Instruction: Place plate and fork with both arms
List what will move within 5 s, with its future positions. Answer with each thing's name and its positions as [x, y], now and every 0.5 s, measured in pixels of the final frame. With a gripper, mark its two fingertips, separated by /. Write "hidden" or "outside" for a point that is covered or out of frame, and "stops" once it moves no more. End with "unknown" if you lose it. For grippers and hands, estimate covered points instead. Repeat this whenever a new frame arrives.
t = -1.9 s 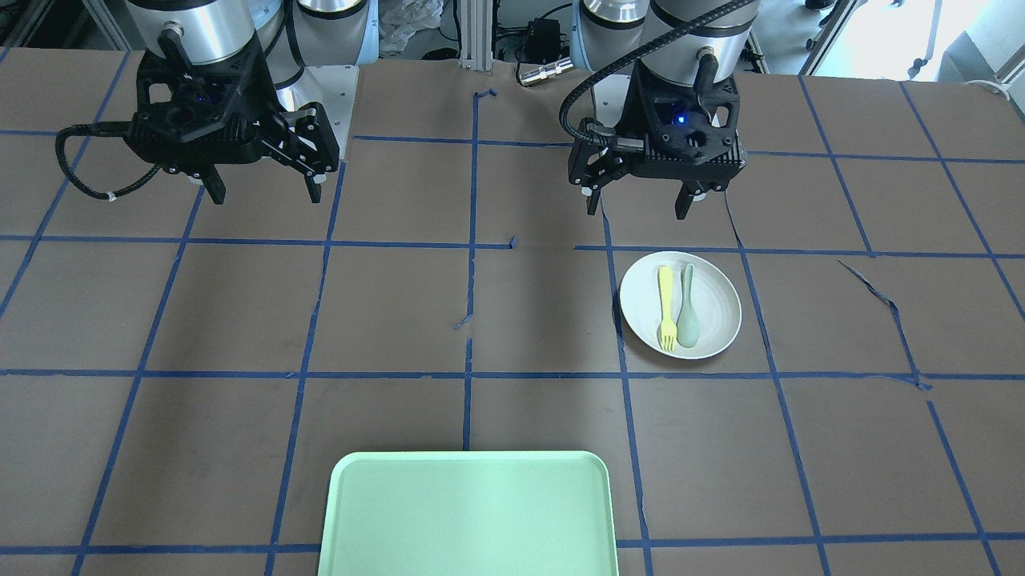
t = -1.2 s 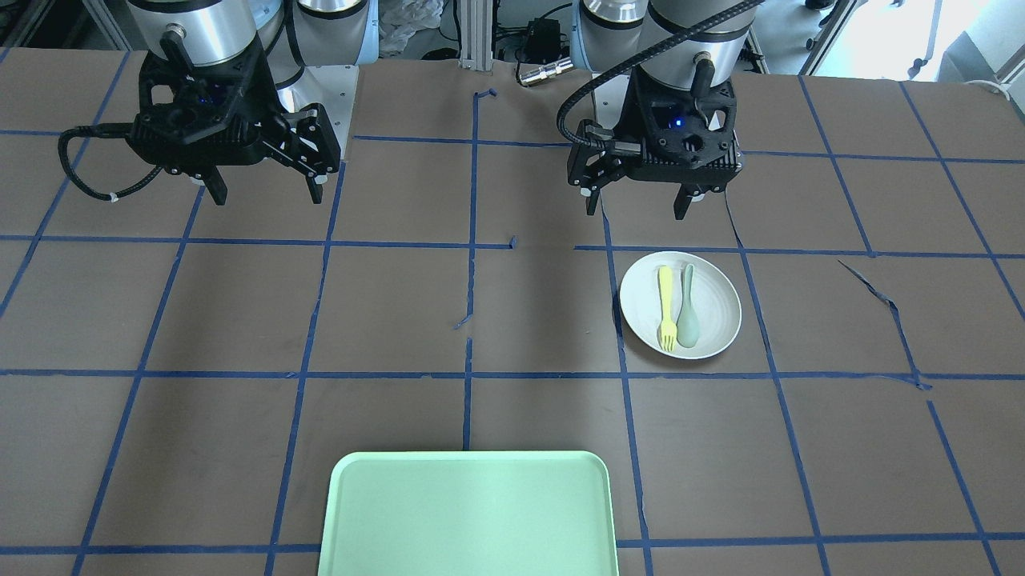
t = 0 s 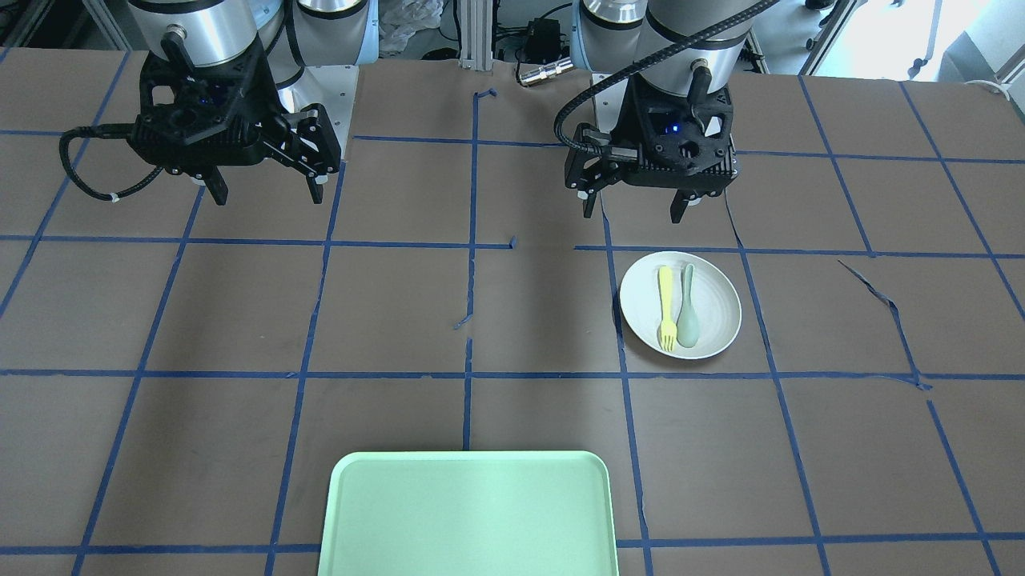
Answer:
robot's left gripper: [669, 218]/[589, 213] [722, 239]/[644, 235] [794, 264]/[730, 255] [806, 301]/[748, 297] [775, 305]/[730, 303] [756, 305]/[730, 304] [746, 307]/[731, 306] [744, 307]/[730, 307] stops

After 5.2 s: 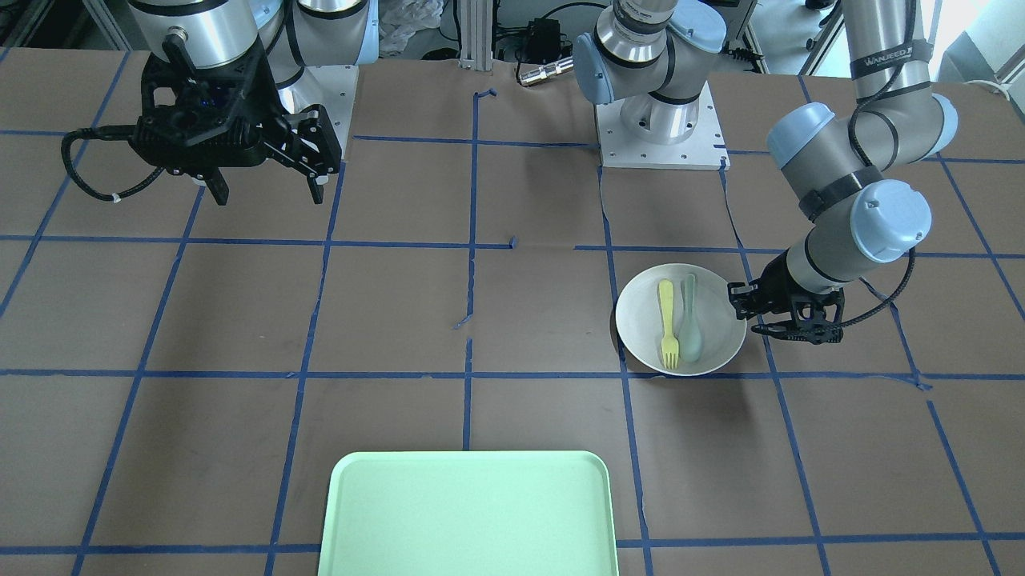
white round plate: [681, 318] [680, 336] [656, 379] [607, 441] [550, 500] [515, 518] [479, 535] [467, 541] stops
yellow plastic fork: [668, 323] [666, 341] [642, 383] [593, 445] [536, 505] [502, 522] [468, 540] [456, 546] stops
pale green spoon: [690, 320] [688, 336] [665, 377] [617, 438] [560, 497] [527, 514] [493, 532] [482, 538] stops
robot's left gripper: [740, 315]/[738, 314] [743, 328]/[741, 327] [728, 368]/[726, 368] [676, 437]/[673, 437] [621, 494]/[618, 494] [573, 523]/[571, 523] [545, 532]/[543, 533] [539, 541]/[535, 542] [569, 526]/[525, 528] [649, 410]/[587, 409] [699, 288]/[628, 287]

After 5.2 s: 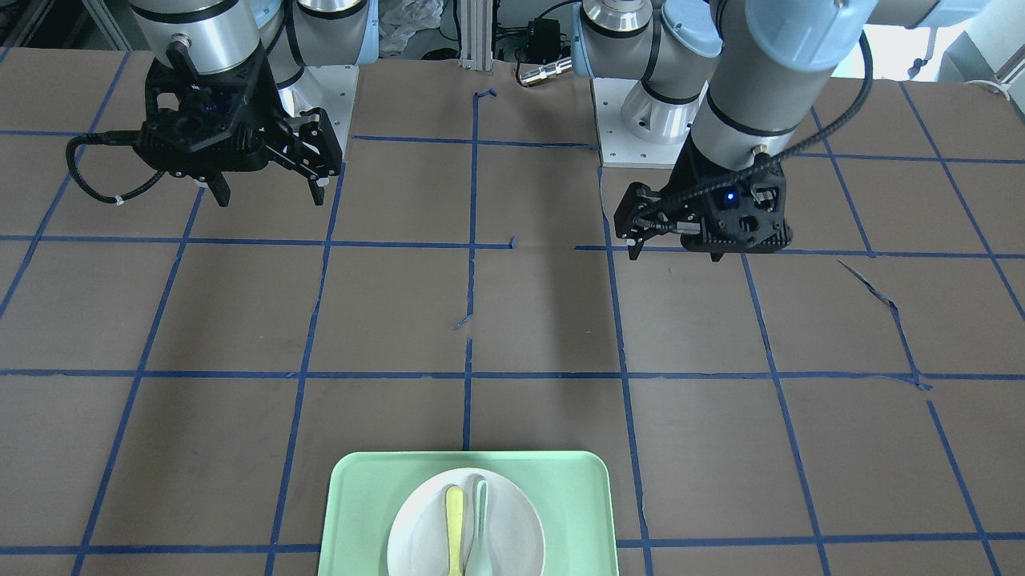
robot's left gripper: [708, 255]/[634, 254] [711, 228]/[635, 227] stops
robot's right gripper: [320, 204]/[235, 206] [320, 204]/[235, 205] [321, 214]/[236, 216] [346, 324]/[264, 330] [406, 442]/[328, 449] [459, 487]/[387, 492] [471, 509]/[403, 509] [477, 523]/[411, 517] [474, 530]/[428, 526] [474, 527]/[438, 524] [476, 523]/[446, 521]

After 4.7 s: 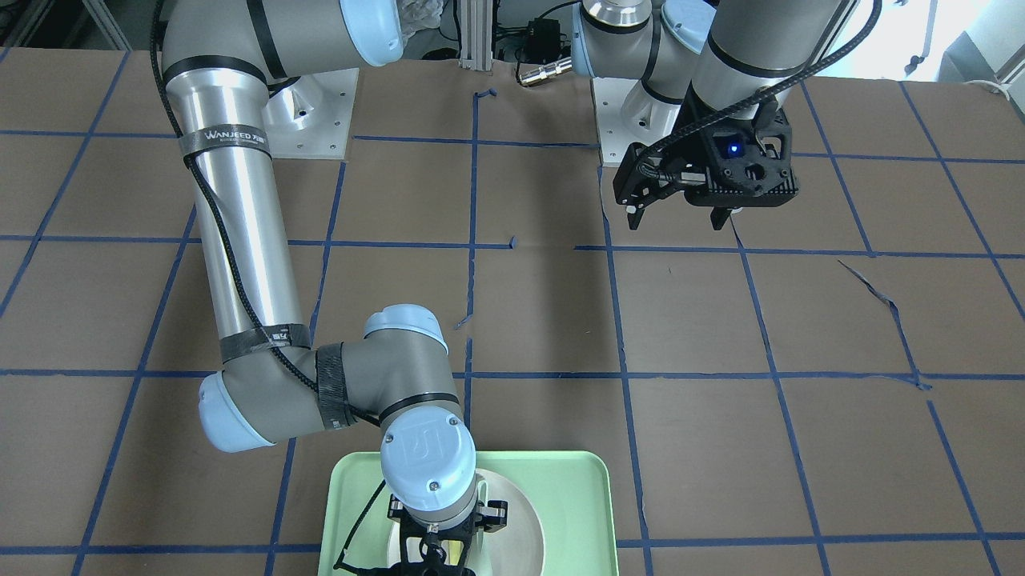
yellow plastic fork: [455, 549] [454, 549] [453, 550] [452, 550] [422, 551] [392, 552] [362, 554] stops
robot's right gripper: [477, 525]/[441, 523] [474, 523]/[448, 521] [469, 522]/[453, 521] [466, 515]/[450, 514] [423, 511]/[406, 511] [372, 525]/[355, 525] [373, 527]/[358, 527] [382, 524]/[352, 525] [385, 484]/[316, 488] [340, 376]/[262, 380] [298, 262]/[214, 263]

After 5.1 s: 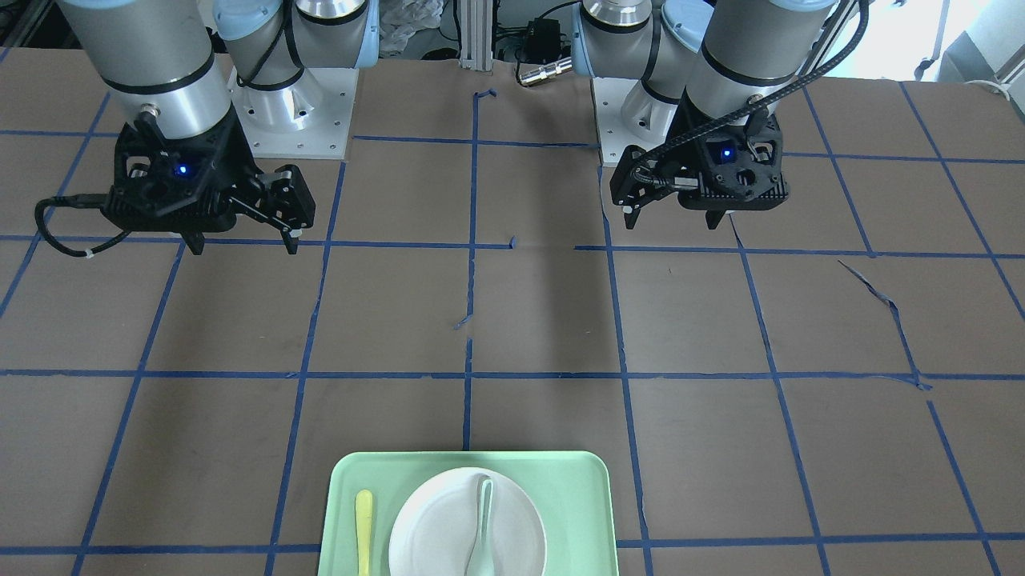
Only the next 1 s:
robot's right gripper: [295, 252]/[210, 253] [298, 230]/[213, 231] [302, 228]/[217, 230]

